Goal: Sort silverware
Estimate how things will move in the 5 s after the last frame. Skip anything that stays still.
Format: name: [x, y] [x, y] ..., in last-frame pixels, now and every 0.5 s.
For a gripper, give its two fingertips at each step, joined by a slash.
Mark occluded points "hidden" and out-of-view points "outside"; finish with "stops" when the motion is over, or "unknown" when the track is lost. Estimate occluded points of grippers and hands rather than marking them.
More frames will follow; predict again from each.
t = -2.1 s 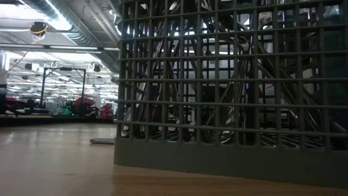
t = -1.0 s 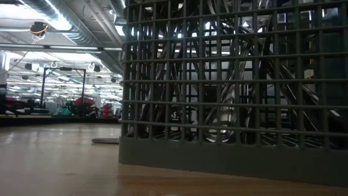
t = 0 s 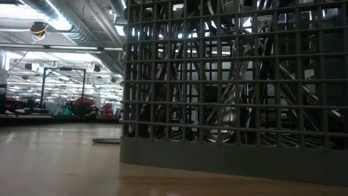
robot's left gripper: outside [196, 15]/[200, 8] [195, 47]/[199, 42] [193, 62]/[195, 56] [176, 79]/[178, 74] [169, 84]/[170, 80] stops
robot's right gripper: outside/[235, 0] [252, 21]/[247, 23] [261, 36]/[256, 38] [276, 70]/[271, 71] [267, 84]/[263, 84] [252, 96]/[249, 95] [244, 105]/[239, 104] [234, 101]/[230, 100] [227, 104]/[223, 103] [223, 101]/[220, 100] [227, 105]/[221, 103]

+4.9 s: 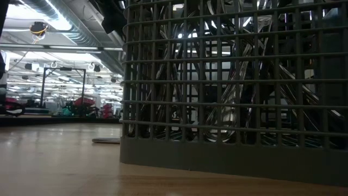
robot's left gripper: [169, 84]/[170, 81] [169, 84]/[170, 81] [169, 84]/[170, 81] [169, 84]/[170, 81] [169, 84]/[170, 81] [169, 84]/[170, 81] [169, 84]/[170, 81] [170, 84]/[172, 80] [169, 79]/[170, 76] [175, 74]/[176, 72] [173, 72]/[173, 70]
robot's right gripper: [226, 104]/[221, 103] [237, 123]/[227, 120] [232, 132]/[224, 129] [244, 140]/[241, 139] [245, 141]/[242, 141] [245, 140]/[244, 140] [235, 130]/[234, 130] [228, 120]/[226, 119] [223, 111]/[222, 110] [217, 100]/[216, 99] [214, 91]/[212, 90]

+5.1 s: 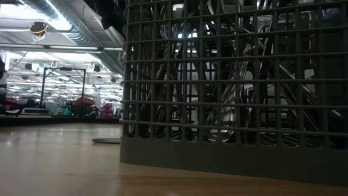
robot's left gripper: [169, 70]/[170, 68] [160, 72]/[160, 70] [157, 67]/[157, 65] [167, 55]/[168, 52] [170, 55]/[170, 53] [171, 65]/[172, 61] [180, 74]/[182, 71] [186, 77]/[188, 73] [186, 76]/[188, 73] [184, 78]/[187, 74] [184, 85]/[187, 81]
robot's right gripper: [213, 91]/[212, 90] [214, 91]/[213, 90] [215, 91]/[214, 90] [215, 91]/[213, 90] [215, 89]/[213, 87] [210, 85]/[208, 83] [208, 82]/[206, 80] [204, 80]/[203, 78] [198, 75]/[196, 73] [195, 73]/[194, 71] [195, 73]/[194, 71]

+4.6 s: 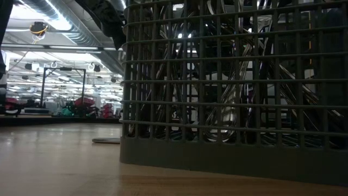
robot's left gripper: [184, 77]/[187, 73] [185, 86]/[187, 83] [186, 85]/[186, 85] [186, 86]/[186, 85] [188, 83]/[188, 83] [201, 60]/[202, 59] [214, 33]/[214, 32] [219, 18]/[220, 18] [220, 14]/[220, 13] stops
robot's right gripper: [195, 73]/[194, 71] [195, 73]/[194, 71] [195, 73]/[194, 71] [198, 71]/[196, 66] [221, 47]/[220, 43] [266, 31]/[265, 32] [263, 27]/[263, 30] outside/[247, 6] outside outside outside

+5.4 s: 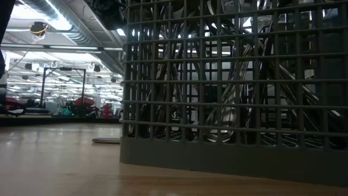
robot's left gripper: [220, 15]/[220, 14] [218, 18]/[219, 10] [189, 21]/[188, 12] [187, 20]/[186, 10] [187, 20]/[186, 10] [187, 20]/[186, 11] [184, 25]/[183, 16] [173, 41]/[171, 32] [146, 51]/[142, 38] [118, 48]/[111, 31] [114, 61]/[104, 50]

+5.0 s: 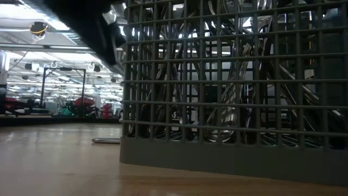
robot's left gripper: [114, 61]/[104, 50] [123, 113]/[113, 112] [120, 131]/[111, 133] [119, 130]/[111, 132] [123, 90]/[112, 85] [104, 104]/[95, 100] [106, 117]/[101, 113] [120, 125]/[113, 124] [126, 141]/[119, 143] [132, 139]/[132, 140] [147, 135]/[147, 135]

